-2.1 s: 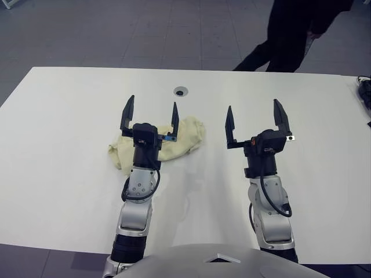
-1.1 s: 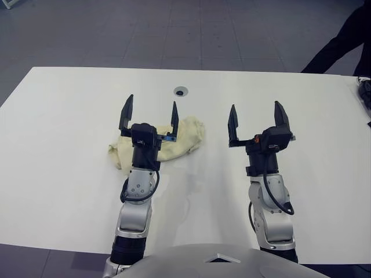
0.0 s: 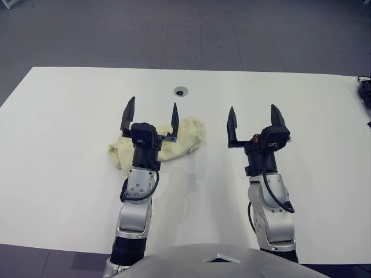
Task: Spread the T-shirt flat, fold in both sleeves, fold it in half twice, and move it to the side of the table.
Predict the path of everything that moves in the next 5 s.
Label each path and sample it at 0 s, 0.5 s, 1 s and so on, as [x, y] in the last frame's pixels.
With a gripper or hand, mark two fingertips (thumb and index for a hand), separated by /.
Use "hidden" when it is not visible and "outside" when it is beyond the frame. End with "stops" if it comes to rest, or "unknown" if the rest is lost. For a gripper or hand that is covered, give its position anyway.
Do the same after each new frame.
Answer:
pale yellow T-shirt: [157, 144] [157, 144] [158, 144] [185, 157] [213, 171] [224, 177] [223, 176] [222, 176] [221, 183] [221, 194] [220, 205]
left gripper: [134, 97]/[175, 103] [125, 94]/[161, 107] [114, 101]/[134, 131] [150, 114]/[166, 141] [187, 126]/[198, 152] [193, 125]/[205, 149] [180, 114]/[197, 137] [166, 104]/[188, 125] [167, 111]/[187, 134] [177, 130]/[192, 156] [186, 149]/[196, 178]
right gripper: [232, 107]/[272, 104] [230, 103]/[270, 100] [227, 100]/[268, 97] [228, 98]/[270, 95] [230, 96]/[273, 92] [234, 106]/[271, 98] [240, 124]/[265, 108] [245, 143]/[259, 118] [247, 155]/[256, 127] [246, 164]/[254, 135] [245, 173]/[253, 143]
human hand: outside outside outside outside outside outside outside [363, 57]/[362, 64] [364, 59]/[363, 66] [367, 62]/[366, 70] [370, 65]/[369, 74]

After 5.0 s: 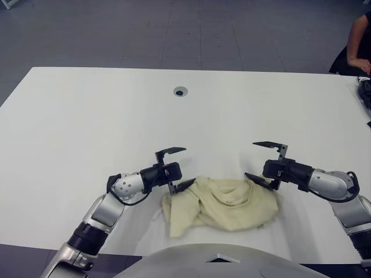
left gripper: [186, 149]/[196, 178] [188, 105]/[203, 135] [206, 155]/[207, 186] [202, 168]/[203, 193] [205, 174]/[206, 195] [208, 181]/[209, 196] [209, 182]/[209, 188] [210, 182]/[210, 184] [214, 211]/[213, 214] [215, 229]/[214, 232] [213, 230]/[213, 234]
right gripper: [245, 173]/[253, 143] [242, 138]/[268, 112] [223, 137]/[246, 122] [222, 138]/[246, 123] [223, 139]/[247, 124] [223, 141]/[248, 125] [222, 141]/[247, 125] [221, 142]/[246, 125] [230, 140]/[257, 119] [253, 173]/[264, 139] [250, 186]/[254, 160]
human hand: [370, 65]/[369, 74] [369, 64]/[368, 72] [368, 64]/[367, 71] [370, 65]/[369, 74] [370, 66]/[369, 74] [370, 66]/[369, 74] [363, 61]/[361, 69] [359, 60]/[357, 67] [362, 61]/[359, 68] [369, 67]/[366, 75] [370, 62]/[366, 69]

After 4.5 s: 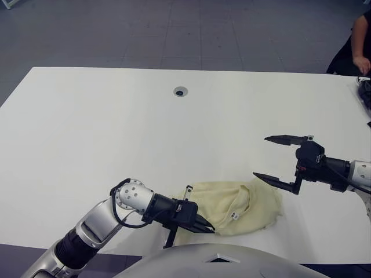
right gripper: [253, 173]/[264, 139] [250, 186]/[254, 160] [247, 200]/[244, 182] [249, 197]/[248, 189] [258, 194]/[256, 188] [260, 227]/[255, 217] [260, 218]/[254, 191] [257, 213]/[250, 179] [253, 210]/[246, 186] [257, 215]/[252, 202] [256, 206]/[254, 201]
human hand: [369, 67]/[366, 75] [370, 62]/[366, 69] [370, 58]/[366, 64] [369, 54]/[365, 60] outside outside outside outside outside [369, 46]/[364, 54] [369, 47]/[364, 54]

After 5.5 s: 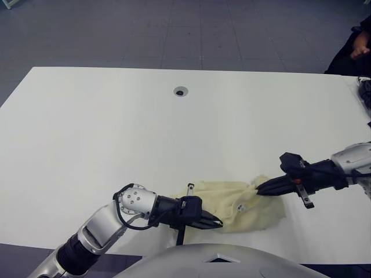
pale yellow T-shirt: [227, 207] [226, 210] [224, 209] [219, 171] [208, 108] [209, 105] [212, 144] [213, 187] [215, 187] stops
left gripper: [223, 222]/[223, 226] [201, 223]/[200, 227] [203, 231]/[203, 234] [205, 183]/[204, 187] [185, 118]/[185, 121] [182, 112]/[182, 115] [170, 166]/[170, 169] [163, 229]/[161, 238] [167, 210]/[164, 232] [173, 185]/[173, 218] [175, 168]/[182, 200]
right gripper: [257, 193]/[256, 188] [268, 228]/[266, 223] [257, 236]/[255, 231] [224, 193]/[223, 189] [225, 125]/[226, 122] [237, 120]/[238, 117] [258, 169]/[258, 165] [263, 233]/[261, 224] [260, 233]/[258, 211] [263, 211]/[265, 179] [271, 197]/[276, 164]
human hand: [369, 50]/[359, 57] outside [368, 50]/[357, 58] [354, 63]/[345, 71] [369, 45]/[365, 52] [369, 48]/[360, 56] [369, 49]/[363, 56] [369, 50]/[364, 55] [366, 54]/[359, 60] [366, 55]/[358, 61] [370, 53]/[362, 59]

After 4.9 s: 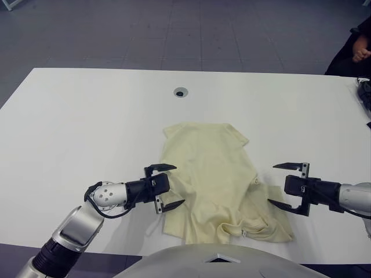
left gripper: [177, 167]/[185, 200] [170, 168]/[173, 200] [167, 161]/[168, 194] [164, 141]/[167, 175] [187, 151]/[191, 183] [191, 158]/[196, 189] [194, 165]/[197, 198] [197, 168]/[199, 201] [198, 169]/[200, 202] stops
right gripper: [267, 199]/[272, 167] [288, 186]/[290, 155] [285, 189]/[289, 156] [283, 173]/[295, 138] [249, 128]/[269, 105] [234, 119]/[253, 99] [244, 119]/[254, 93] [247, 116]/[259, 91] [247, 114]/[264, 90] [248, 117]/[268, 96] [251, 123]/[270, 104]

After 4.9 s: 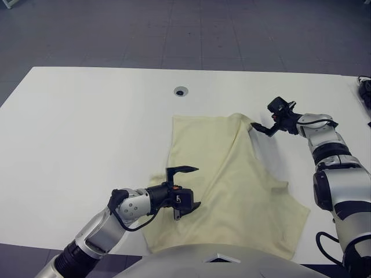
pale yellow T-shirt: [221, 192] [221, 192] [221, 192] [215, 190] [209, 188] [208, 187] [207, 187] [205, 183] [198, 178] [194, 176] [194, 176]
left gripper: [199, 169]/[201, 202] [199, 169]/[201, 202] [199, 169]/[201, 202] [194, 164]/[199, 197] [189, 159]/[197, 192] [181, 132]/[195, 159] [171, 99]/[192, 121] [168, 94]/[186, 116] [157, 95]/[174, 115] [147, 90]/[168, 109] [128, 46]/[159, 74]
right gripper: [250, 123]/[271, 104] [252, 123]/[269, 101] [253, 123]/[268, 98] [252, 120]/[267, 95] [252, 118]/[266, 92] [255, 106]/[278, 85] [258, 93]/[294, 78] [261, 88]/[300, 73] [260, 87]/[300, 73] [253, 94]/[290, 79] [250, 99]/[286, 83]
human hand: outside outside outside outside outside outside outside outside [367, 57]/[362, 58] [349, 66]/[343, 69] [340, 71]/[332, 73]

